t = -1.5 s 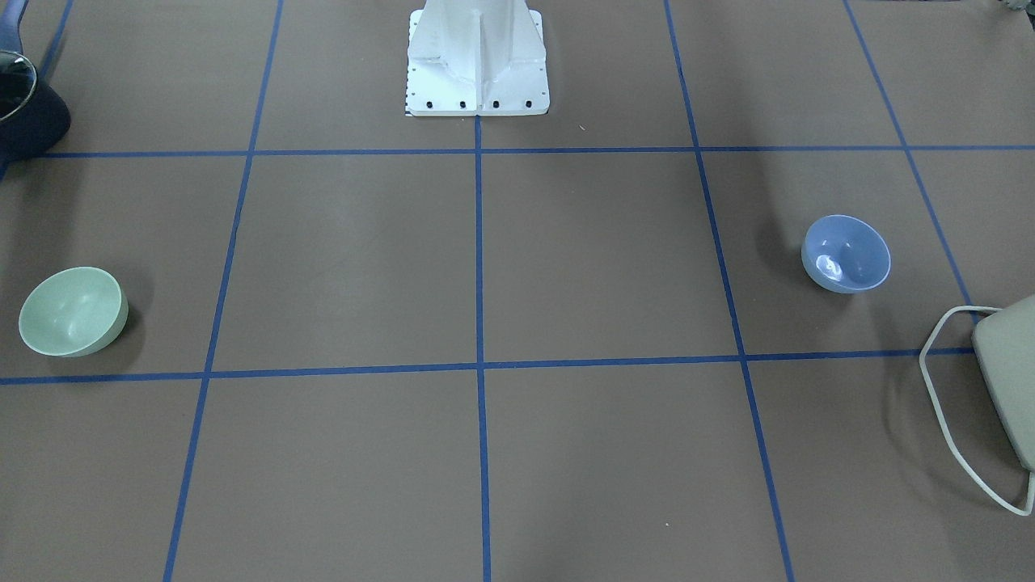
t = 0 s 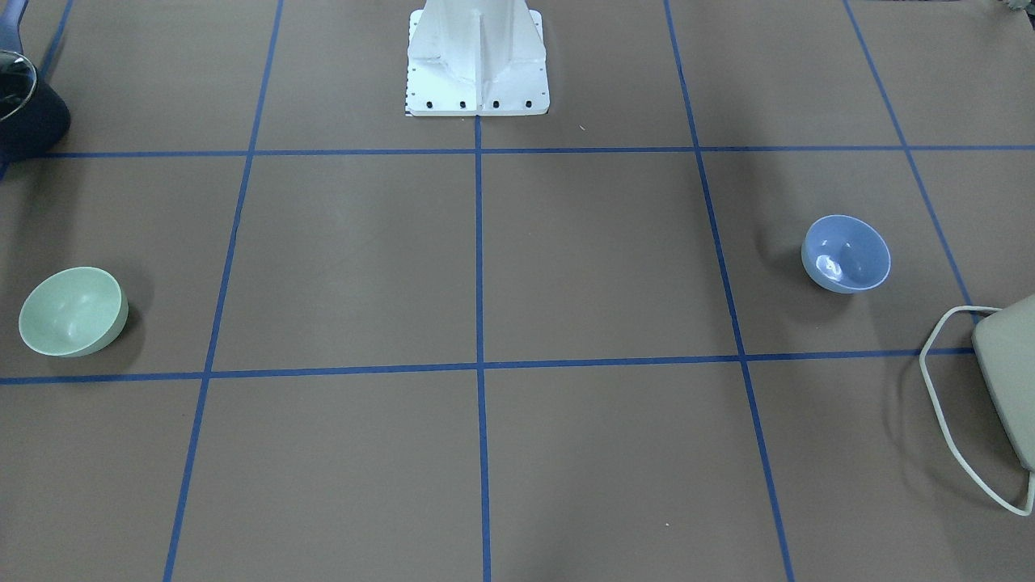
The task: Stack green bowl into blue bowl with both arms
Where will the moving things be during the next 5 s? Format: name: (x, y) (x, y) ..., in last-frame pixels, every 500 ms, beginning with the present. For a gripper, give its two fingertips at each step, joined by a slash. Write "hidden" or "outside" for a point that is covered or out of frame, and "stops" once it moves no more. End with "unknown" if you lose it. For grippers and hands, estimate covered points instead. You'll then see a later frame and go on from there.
blue bowl: (846, 254) (846, 254) (846, 254) (846, 254) (846, 254) (837, 250) (815, 242) (697, 243) (556, 245) (516, 252) (486, 258)
robot's left gripper: outside outside (1013, 236)/(955, 221) (959, 250)/(903, 240) (926, 258)/(874, 247) (893, 258)/(868, 252) (861, 254)/(858, 253) (771, 255)/(768, 255) (599, 248)/(596, 247) (526, 254)/(523, 254) (515, 261)/(513, 261)

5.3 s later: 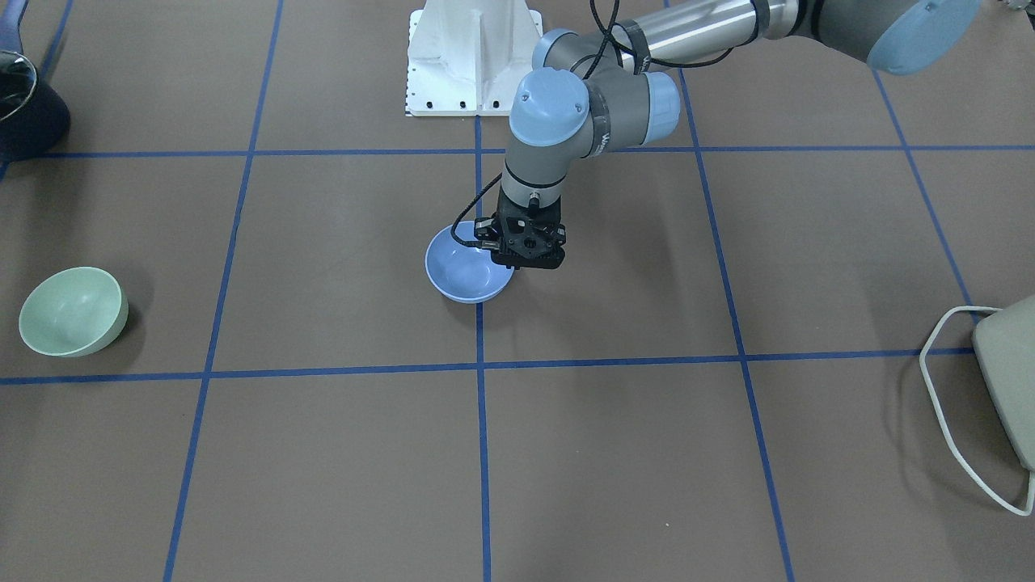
green bowl: (73, 312) (73, 312) (73, 312) (73, 312) (73, 312) (73, 312) (76, 312) (81, 312) (97, 313) (165, 315) (301, 281)
robot's left gripper: (513, 263)/(510, 263) (528, 261)/(497, 257) (644, 242)/(581, 232) (934, 252)/(857, 234) outside outside outside outside outside outside outside
robot's right gripper: outside outside outside outside outside (33, 288)/outside (39, 321)/outside (39, 326)/(26, 329) (47, 323)/(44, 324) (121, 327)/(117, 328) (295, 283)/(292, 284)

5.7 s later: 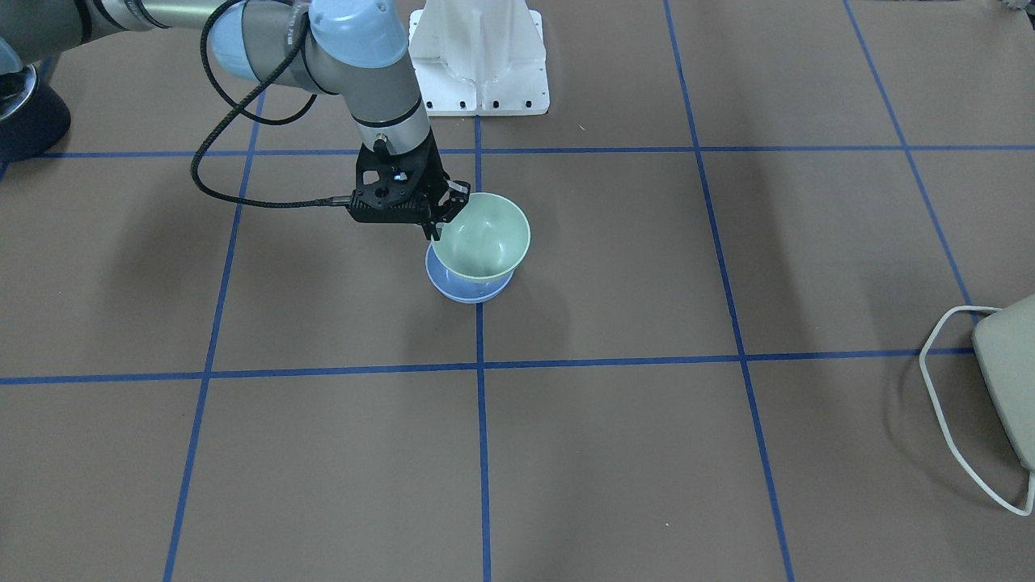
green bowl: (480, 236) (477, 246) (474, 256) stops
robot's right gripper: (437, 239)/(433, 239) (432, 249)/(429, 249) (434, 257)/(430, 257) (434, 260)/(431, 260) (430, 259)/(427, 259) (431, 259)/(426, 259) (436, 266)/(387, 265) (286, 320)/(215, 324) outside outside outside

